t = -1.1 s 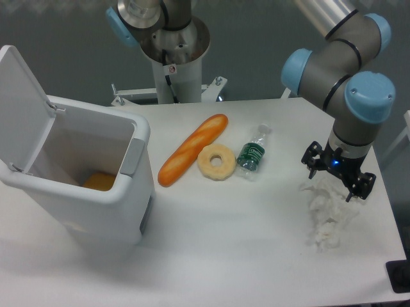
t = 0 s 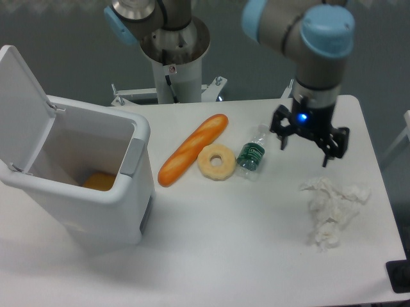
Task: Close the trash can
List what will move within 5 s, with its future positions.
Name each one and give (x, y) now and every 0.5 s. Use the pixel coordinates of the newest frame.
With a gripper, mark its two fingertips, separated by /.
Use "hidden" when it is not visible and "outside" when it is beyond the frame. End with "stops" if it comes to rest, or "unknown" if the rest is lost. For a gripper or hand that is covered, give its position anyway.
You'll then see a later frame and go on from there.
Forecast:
white trash can lid: (18, 109) (18, 109) (18, 109) (18, 109) (18, 109) (18, 109) (18, 109) (18, 109) (20, 110) (25, 113) (36, 123)
gripper: (328, 159)/(290, 144) (267, 142)/(224, 132) (198, 98)/(152, 91) (114, 82)/(67, 65) (69, 66)/(22, 42) (63, 59)/(16, 34) (51, 59)/(3, 31) (48, 70)/outside (49, 78)/outside (62, 87)/(11, 63) (95, 110)/(43, 90)

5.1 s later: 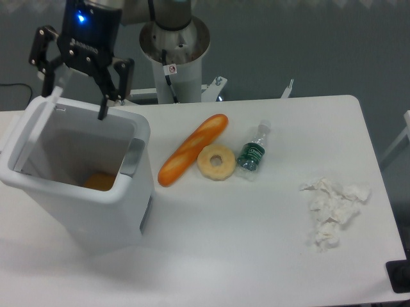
white trash can lid: (38, 126) (55, 135) (62, 138) (67, 142) (69, 145) (70, 146) stops
gripper: (99, 115)/(48, 94) (128, 136)/(77, 120) (142, 148)/(93, 133) (153, 157)/(106, 144) (161, 166)/(114, 153) (162, 171)/(116, 158) (163, 174)/(117, 161) (163, 175)/(117, 163) (188, 173)/(139, 162) (319, 170)/(276, 162) (370, 186)/(333, 168)

